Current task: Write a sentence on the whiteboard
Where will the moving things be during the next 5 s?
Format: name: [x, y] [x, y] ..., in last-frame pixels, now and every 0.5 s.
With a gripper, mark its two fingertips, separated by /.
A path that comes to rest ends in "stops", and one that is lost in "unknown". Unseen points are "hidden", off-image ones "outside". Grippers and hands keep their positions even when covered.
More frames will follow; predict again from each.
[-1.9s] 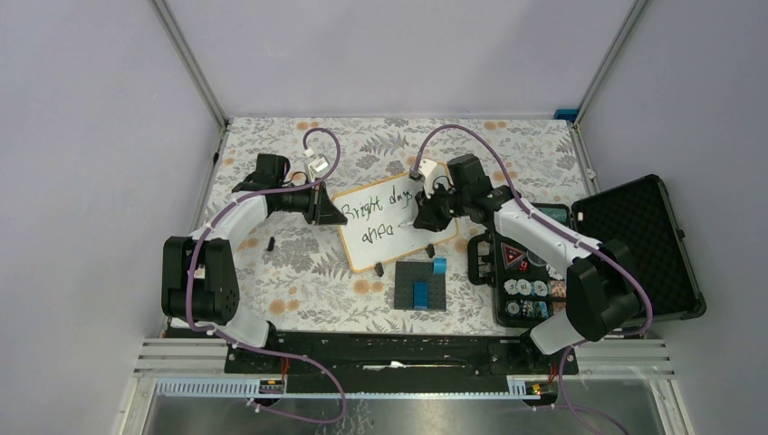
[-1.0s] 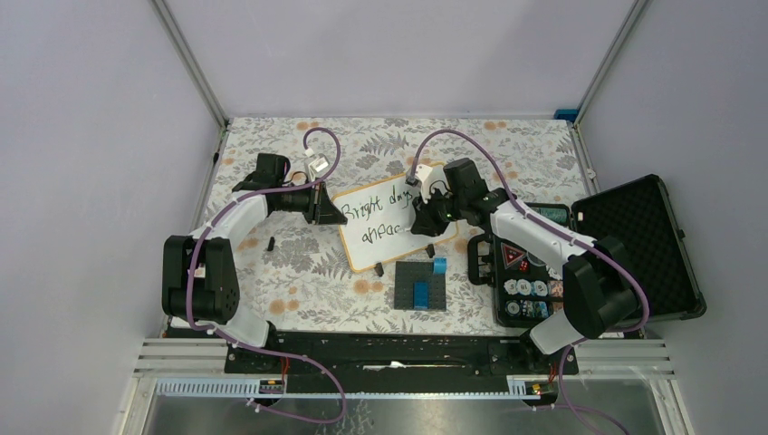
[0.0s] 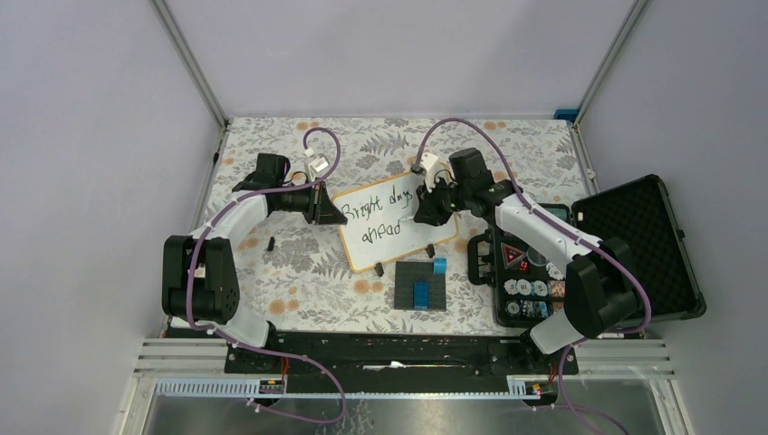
robot's left gripper: [347, 220]/[347, 220] [347, 220]/[347, 220] [347, 220]/[347, 220] [347, 220]/[347, 220] [347, 220]/[347, 220] [347, 220]/[347, 220] [347, 220]/[347, 220] [347, 220]/[347, 220] [347, 220]/[347, 220] [339, 217]/[345, 221] [273, 201]/[288, 207]

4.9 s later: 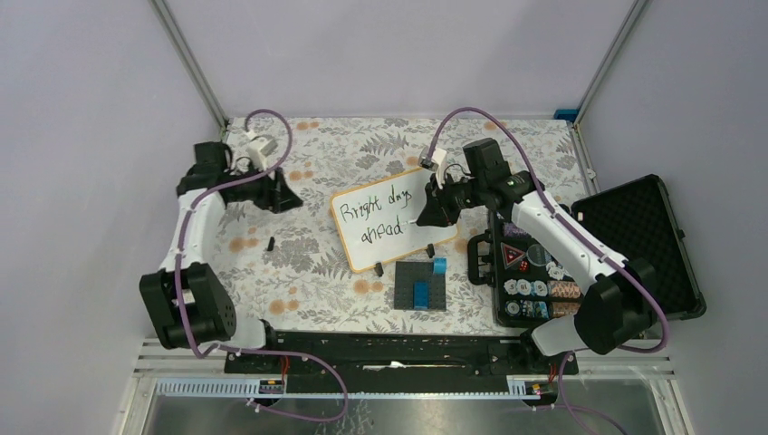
white marker pen: [424, 221] [425, 225] [425, 225] [425, 225] [425, 225] [424, 225] [414, 215] [408, 219] [407, 232] [404, 236] [401, 240]
black marker cap: [271, 244] [271, 244] [271, 244] [274, 239] [275, 238] [272, 240] [293, 216] [353, 245] [360, 249] stops
robot's left gripper: [291, 195]/[304, 202] [260, 242]/[276, 244] [261, 245]/[270, 245] [267, 239]/[275, 240] [273, 241]/[277, 242] [271, 245]/[272, 245] [300, 213]/[301, 214] [355, 248]/[356, 250] stops
robot's right gripper: [418, 222]/[419, 219] [419, 227]/[420, 224] [419, 227]/[420, 225] [419, 227]/[420, 225] [419, 226]/[420, 224] [418, 227]/[419, 224] [410, 216]/[411, 214] [403, 220]/[404, 218] [402, 234]/[402, 233] [399, 239]/[399, 238] [398, 240]/[398, 239]

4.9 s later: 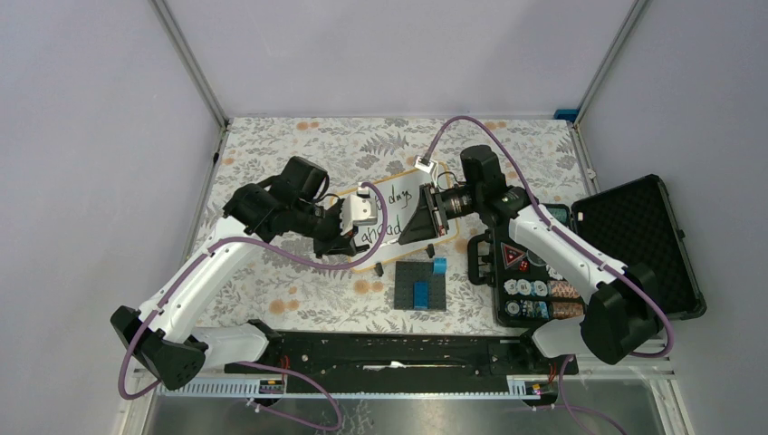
white marker pen: [401, 240] [400, 240] [396, 242] [389, 244] [386, 244] [385, 243] [389, 221] [390, 214] [387, 220] [384, 226] [379, 239]
black marker cap: [361, 249] [362, 250] [362, 250] [361, 251] [363, 251] [366, 250] [369, 226] [369, 218] [367, 225] [365, 231] [360, 246]
robot's left gripper: [356, 250]/[356, 252] [357, 252]/[358, 253] [358, 253]/[358, 255] [362, 254]/[362, 255] [364, 253]/[364, 254] [369, 229]/[372, 241] [350, 207]/[350, 215] [361, 218]/[359, 225] [366, 226]/[365, 228] [367, 228]/[366, 229] [372, 230]/[371, 232]
robot's right gripper: [398, 241]/[398, 239] [397, 241]/[398, 240] [396, 241]/[396, 240] [391, 244]/[391, 243] [386, 246]/[386, 244] [386, 244]/[386, 243] [400, 200]/[401, 199] [389, 217]/[388, 215] [388, 222]/[387, 220] [385, 225]/[384, 223] [374, 245]/[374, 243]

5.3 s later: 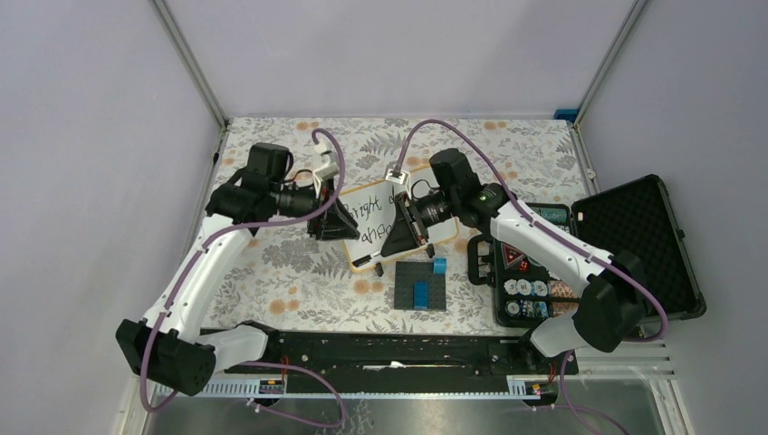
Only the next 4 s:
white marker pen: [379, 254] [377, 255] [373, 249] [332, 214] [284, 208] [288, 234] [292, 243] stops
black marker cap: [361, 261] [359, 261] [356, 257] [318, 231] [275, 229] [277, 254] [280, 260] stops
robot's left gripper: [359, 225]/[361, 234] [372, 250]/[374, 263] [378, 259]/[379, 261] [323, 218]/[324, 220] [283, 232]/[285, 233] [285, 248]/[286, 248] [284, 253]/[289, 254] [279, 251]/[299, 256] [254, 180]/[282, 185]
robot's right gripper: [381, 252]/[381, 251] [383, 257]/[383, 256] [383, 253]/[384, 252] [410, 198]/[418, 191] [428, 208]/[442, 198] [431, 217]/[446, 206] [434, 229]/[449, 217] [433, 235]/[449, 221] [458, 184]/[480, 172]

